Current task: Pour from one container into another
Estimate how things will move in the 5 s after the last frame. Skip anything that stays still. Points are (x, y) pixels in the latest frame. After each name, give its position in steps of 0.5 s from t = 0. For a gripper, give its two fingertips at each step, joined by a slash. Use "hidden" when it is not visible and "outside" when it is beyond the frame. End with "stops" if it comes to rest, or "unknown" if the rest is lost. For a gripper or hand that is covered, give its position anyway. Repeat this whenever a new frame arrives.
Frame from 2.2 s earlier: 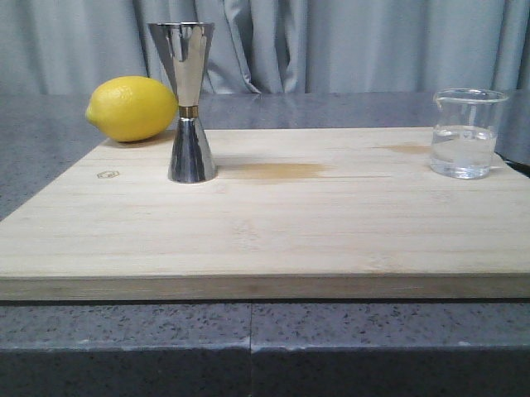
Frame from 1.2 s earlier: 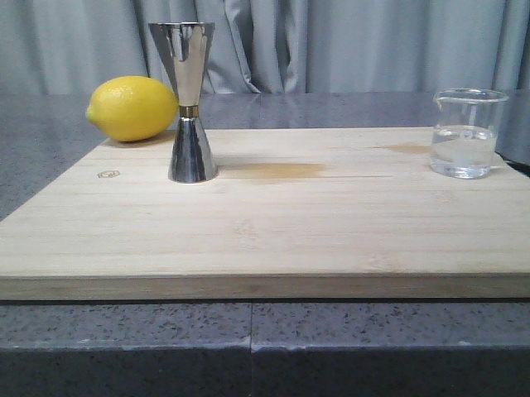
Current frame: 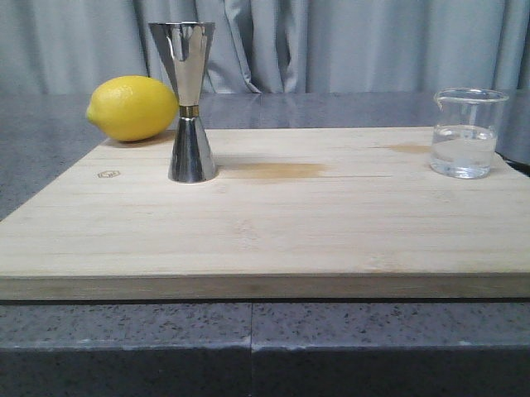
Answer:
robot's left gripper: outside outside outside outside outside outside (93, 71)/(99, 67) (138, 86)/(143, 91) (197, 99)/(206, 107) (214, 120)/(225, 130) (217, 111)/(226, 120)

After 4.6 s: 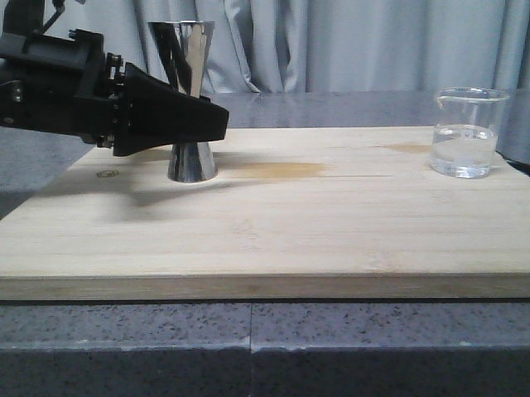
robot's right gripper: outside outside outside outside outside outside outside (509, 82)/outside (446, 132)/(516, 121) (422, 147)/(477, 139) (425, 149)/(465, 143)

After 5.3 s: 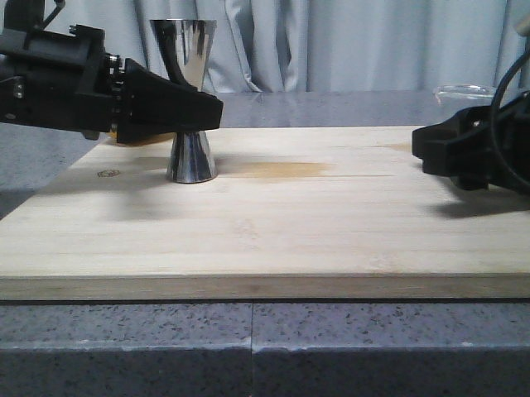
steel double-cone jigger: (187, 102) (187, 102) (256, 56) (277, 62) (287, 55) (290, 53) (292, 54) (293, 60) (293, 65) stops
small clear glass beaker: (465, 131) (460, 92) (425, 38) (412, 0) hidden hidden hidden hidden hidden hidden hidden
robot's left gripper: (220, 114)/(223, 117) (220, 113)/(223, 115) (289, 58)/(294, 59) (310, 64)/(316, 65) (323, 56)/(329, 57) (323, 58)/(330, 59) (326, 58)/(332, 59) (327, 60)/(333, 61) (327, 65)/(333, 66) stops
robot's right gripper: (426, 144)/(466, 138) (423, 109)/(463, 104) (400, 60)/(437, 48) outside outside outside outside outside outside outside outside

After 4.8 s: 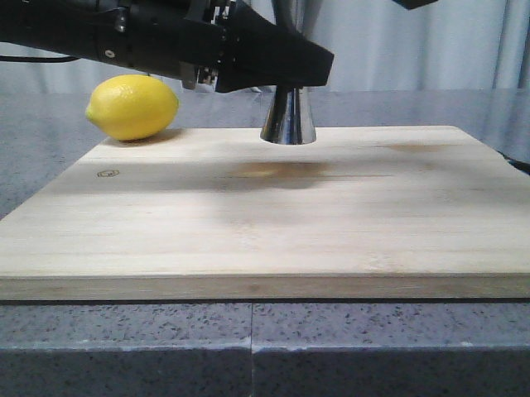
small clear glass beaker: hidden hidden hidden hidden hidden hidden hidden hidden hidden (462, 3) (460, 42)
robot's right gripper: outside outside outside outside outside outside outside outside outside outside (444, 61)/(483, 52)

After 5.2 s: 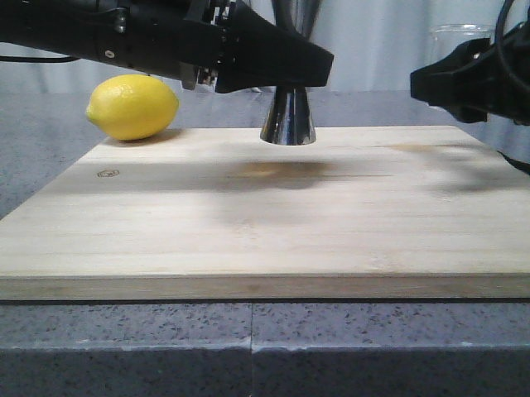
steel double-cone jigger: (293, 65) (293, 65) (293, 65) (293, 64) (280, 58) (256, 48) (251, 60) (248, 81) (242, 83) (243, 93) (243, 96)
small clear glass beaker: (459, 67) (441, 97) (436, 113) (435, 118) stops
robot's left gripper: (328, 66)/(333, 67) (328, 66)/(333, 67) (328, 66)/(333, 67) (328, 66)/(333, 67) (326, 62)/(331, 63) (280, 50)/(284, 51) (283, 66)/(286, 69) (274, 90)/(277, 93) (272, 91)/(276, 93) (273, 105)/(276, 108) (273, 108)/(276, 111)
robot's right gripper: (428, 87)/(465, 79) (407, 125)/(441, 119) (407, 128)/(442, 122) (401, 132)/(447, 124) (410, 69)/(462, 61) (429, 0)/outside outside outside outside outside outside

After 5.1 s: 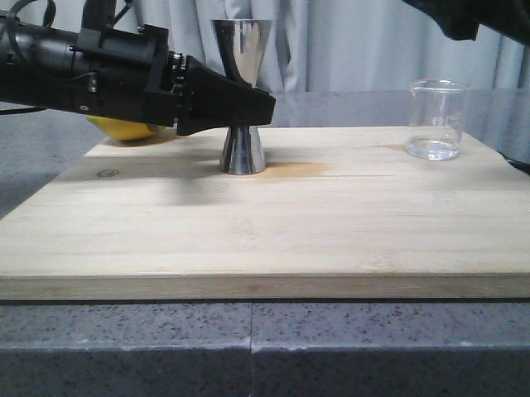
robot's left gripper: (273, 109)/(276, 112) (270, 112)/(279, 122) (255, 104)/(261, 117) (189, 74)/(198, 90) outside outside outside stops

